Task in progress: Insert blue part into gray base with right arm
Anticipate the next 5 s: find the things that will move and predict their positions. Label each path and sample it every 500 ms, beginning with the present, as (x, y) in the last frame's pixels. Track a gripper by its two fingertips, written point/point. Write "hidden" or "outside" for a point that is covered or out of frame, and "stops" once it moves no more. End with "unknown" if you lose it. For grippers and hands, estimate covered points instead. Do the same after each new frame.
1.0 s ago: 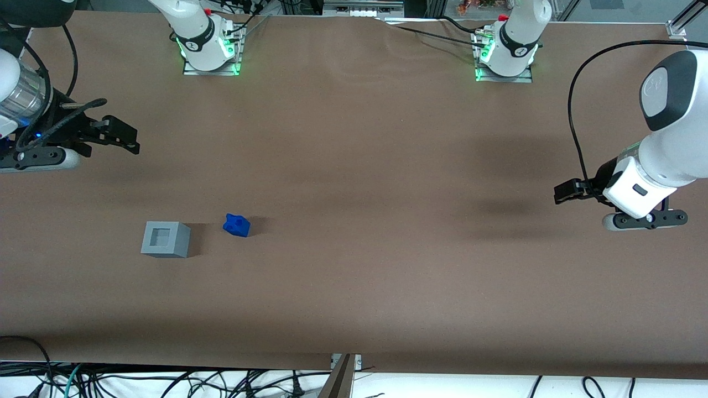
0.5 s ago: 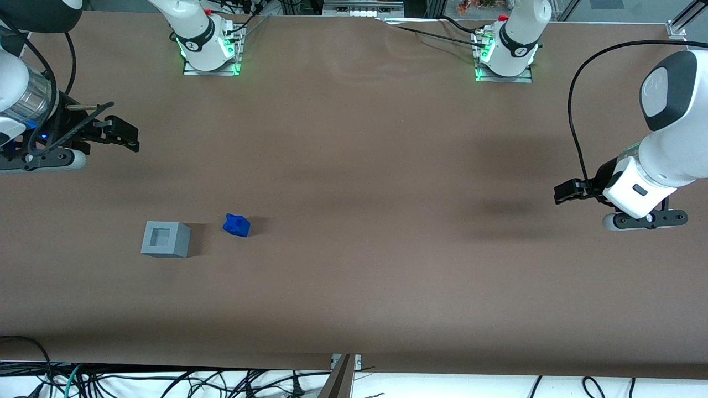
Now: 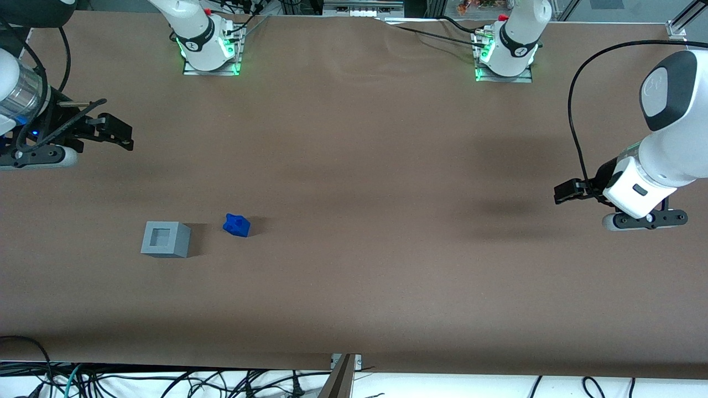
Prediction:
blue part: (237, 226) (237, 226) (237, 226) (237, 226) (237, 226) (237, 226) (237, 225) (229, 223) (180, 223) (155, 228) (154, 233)
gripper: (84, 148)/(129, 146) (69, 149)/(115, 148) (70, 149)/(116, 147) (113, 179)/(154, 178) (194, 214)/(226, 216) (213, 226)/(241, 228) (221, 230)/(245, 232) (219, 230)/(235, 231) (157, 233)/(174, 230) (142, 236)/(160, 233) (139, 244)/(157, 240)

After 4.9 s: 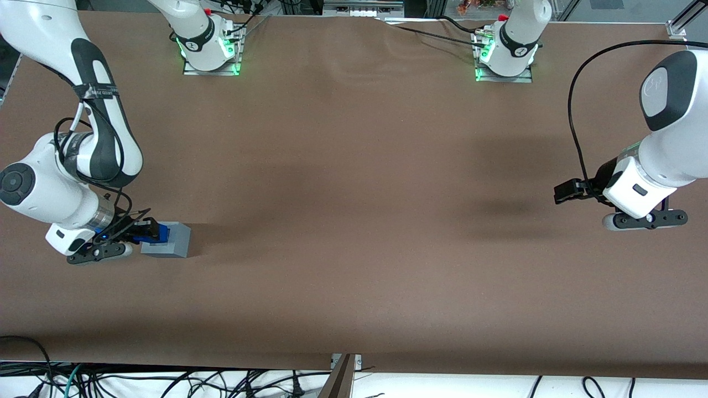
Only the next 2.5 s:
gripper: (141, 242)/(158, 238) (139, 245)/(156, 241) (141, 245)/(158, 242) (145, 246)/(163, 243) (132, 244)/(164, 239) (82, 170)/(122, 165)

